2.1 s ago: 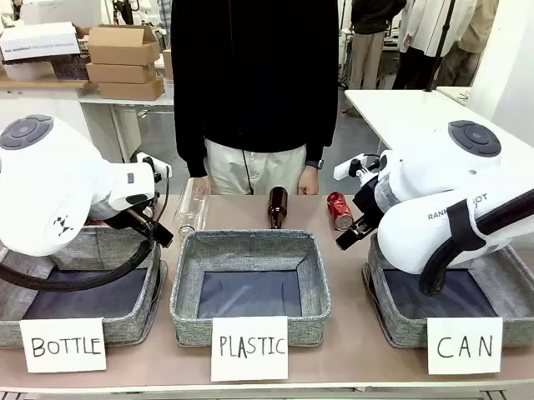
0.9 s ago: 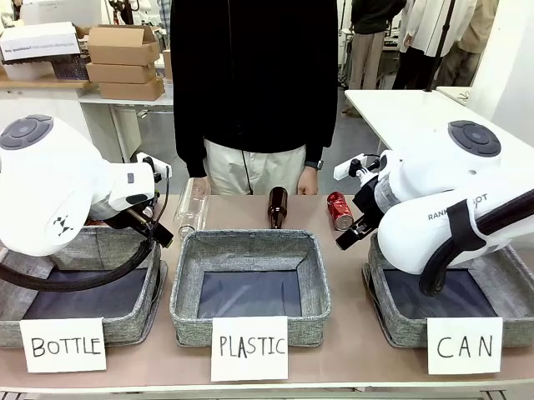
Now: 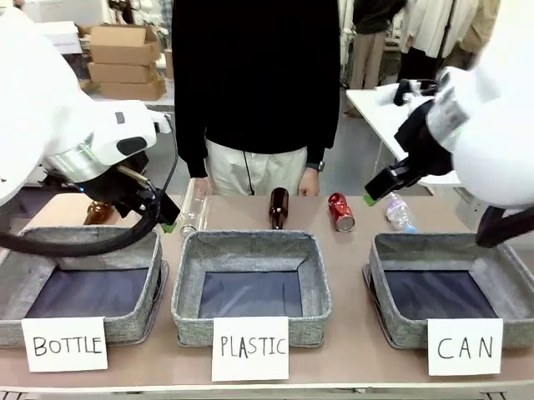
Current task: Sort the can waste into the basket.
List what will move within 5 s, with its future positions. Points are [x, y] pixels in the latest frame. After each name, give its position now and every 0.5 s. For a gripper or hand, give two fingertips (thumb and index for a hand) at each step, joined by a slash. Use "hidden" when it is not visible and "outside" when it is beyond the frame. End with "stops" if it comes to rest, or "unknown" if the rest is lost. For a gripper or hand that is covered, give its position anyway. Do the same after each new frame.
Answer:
large clear plastic bottle: [193, 208] [193, 208] [193, 208] [193, 207] [205, 187] [228, 175] [237, 214] [247, 253] [248, 283] [244, 286] [244, 286]
hand on the left: [210, 192]/[203, 198] [208, 192]/[201, 198] [209, 192]/[202, 198] [214, 184]/[196, 189] [223, 167]/[192, 176] [238, 162]/[212, 181] [240, 192]/[219, 213] [241, 222]/[227, 246] [239, 241]/[232, 265] [228, 208]/[215, 227] [212, 189]/[204, 197]
robot's left gripper: [167, 226]/[127, 211] [175, 219]/[138, 203] [101, 126]/[91, 147] [23, 116]/[17, 157] [32, 110]/[28, 151] stops
robot's right gripper: [402, 183]/[366, 198] [395, 200]/[359, 206] [457, 189]/[448, 151] [511, 172]/[522, 117] [501, 179]/[506, 126] [436, 189]/[408, 163] [423, 197]/[387, 187] [400, 190]/[367, 183] [365, 202]/[334, 199] [360, 220]/[330, 217] [344, 221]/[341, 221]

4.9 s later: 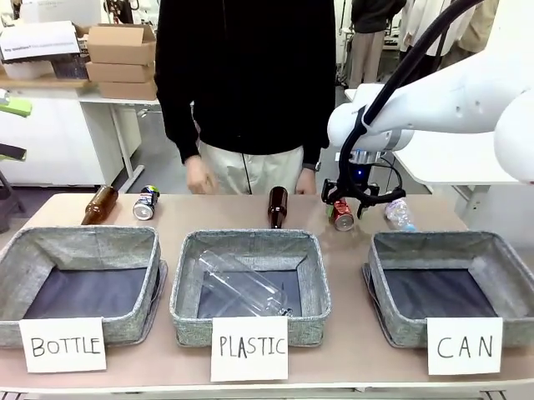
red soda can: [340, 211] [341, 212] [341, 212] [389, 184] [471, 248] [463, 249] [446, 279] [436, 299] stops
brown glass bottle: [277, 208] [277, 208] [277, 208] [277, 208] [277, 208] [243, 79] [237, 16] [231, 11] [211, 16] [175, 86] [128, 199]
hand on the left: [216, 188]/[208, 195] [200, 194]/[192, 202] [194, 194]/[187, 202] [199, 194]/[192, 202] [211, 194]/[204, 202] [210, 194]/[203, 202] [211, 193]/[204, 201] [214, 140]/[206, 149] [217, 54]/[208, 65] [197, 66]/[182, 79] [160, 143]/[137, 158]
hand on the right: [298, 193]/[305, 200] [292, 193]/[298, 199] [288, 193]/[294, 198] [288, 193]/[294, 198] [271, 190]/[294, 208] [242, 83]/[253, 80] [243, 17]/[237, 23] [255, 47]/[247, 63] [261, 124]/[264, 137] [272, 164]/[279, 174] [286, 180]/[292, 187]
robot's right gripper: [348, 221]/[338, 219] [344, 223]/[338, 222] [349, 222]/[333, 221] [401, 196]/[384, 197] [494, 256]/[482, 260] [481, 259]/[468, 263] [483, 253]/[463, 259] [474, 242]/[451, 246] [449, 188]/[448, 166] [442, 199]/[435, 182] [445, 199]/[438, 182]

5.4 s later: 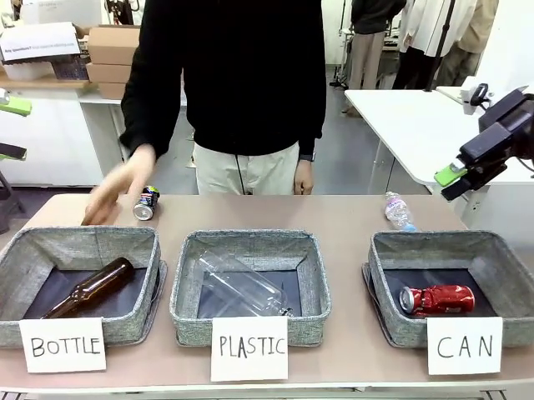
brown glass bottle: [91, 290] [98, 293] [103, 295] stops
small water bottle with blue cap: [399, 213] [399, 213] [399, 213] [398, 213] [397, 213] [388, 208] [347, 183] [306, 158] [274, 152] [276, 219] [278, 273]
dark blue and yellow soda can: [146, 203] [146, 203] [146, 203] [146, 203] [146, 203] [146, 203] [147, 202] [148, 201] [142, 201] [105, 204] [73, 208]
hand on the left: [131, 204]/[102, 222] [169, 199]/[152, 211] [200, 194]/[193, 202] [203, 194]/[196, 201] stops
hand on the right: [297, 193]/[303, 198] [289, 193]/[295, 198] [289, 194]/[298, 200] [322, 202]/[339, 206] [355, 210]/[380, 212] [374, 211]/[404, 211] [337, 185]/[361, 182] [301, 159]/[318, 153] [272, 146]/[284, 140] [279, 186]/[286, 189] [283, 200]/[285, 211]
robot's left gripper: [30, 111]/[26, 151] [69, 128]/[39, 151] [126, 167]/[92, 178] [129, 163]/[95, 175] [155, 177]/[126, 189] [165, 195]/[137, 204] [158, 202]/[147, 205] [153, 205]/[153, 205] [159, 201]/[148, 204] [155, 176]/[142, 181] [89, 217]/[72, 219]

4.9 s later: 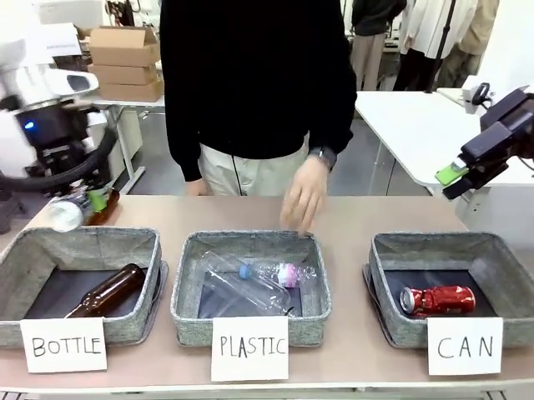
red soda can: [436, 299] [436, 299] [436, 299] [436, 299] [436, 299] [436, 299] [434, 291] [432, 287] stops
dark blue and yellow soda can: [76, 206] [110, 213] [228, 216] [352, 237] [407, 258] [416, 256] [433, 289] [445, 308] [451, 310] stops
brown glass bottle: [99, 208] [99, 208] [99, 208] [99, 208] hidden hidden hidden hidden [232, 35] [231, 35] [230, 40]
hand on the left: [209, 193]/[201, 202] [204, 195]/[197, 202] outside [194, 195]/[186, 202] [199, 193]/[191, 201] outside outside outside outside [243, 46]/[225, 36] [242, 52]/[223, 43]
hand on the right: [284, 218]/[287, 228] [285, 176]/[286, 184] [289, 193]/[295, 198] [285, 192]/[292, 198] [287, 192]/[294, 198] [292, 193]/[298, 198] stops
robot's left gripper: [100, 208]/[84, 211] [104, 211]/[88, 214] [248, 219]/[235, 218] [374, 242]/[360, 238] [444, 265]/[426, 263] [440, 263]/[423, 262] [454, 249]/[417, 247] [454, 249]/[412, 247] [431, 210]/[380, 218] [332, 55]/[285, 104] [81, 43]/[76, 114]
robot's right gripper: [445, 196]/[438, 179] [446, 195]/[439, 178] outside outside outside outside outside outside outside [477, 165]/[466, 138] [388, 129]/[387, 75]

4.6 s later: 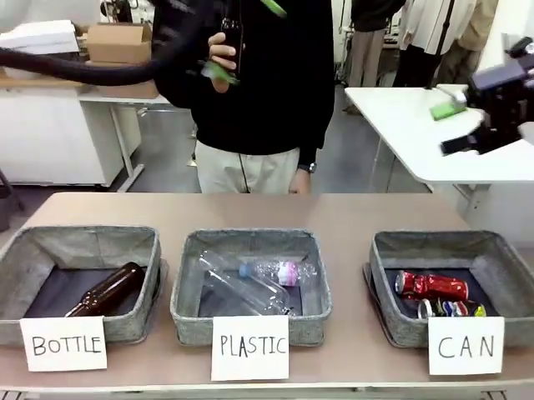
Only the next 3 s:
brown glass bottle: [231, 35] [230, 42] [221, 46] [196, 81] [148, 162] [100, 244] [71, 292]
hand on the left: [243, 46]/[225, 36] [242, 54]/[223, 45] [234, 60]/[212, 53] [225, 76]/[204, 72] [215, 109]/[199, 110] [204, 142]/[195, 147] [198, 162]/[192, 169]
robot's left gripper: [286, 26]/[246, 85] [56, 65]/[54, 132] [56, 92]/[56, 149] [47, 87]/[48, 148] stops
robot's right gripper: [446, 155]/[437, 121] [387, 127]/[387, 70] [395, 132]/[396, 72] stops

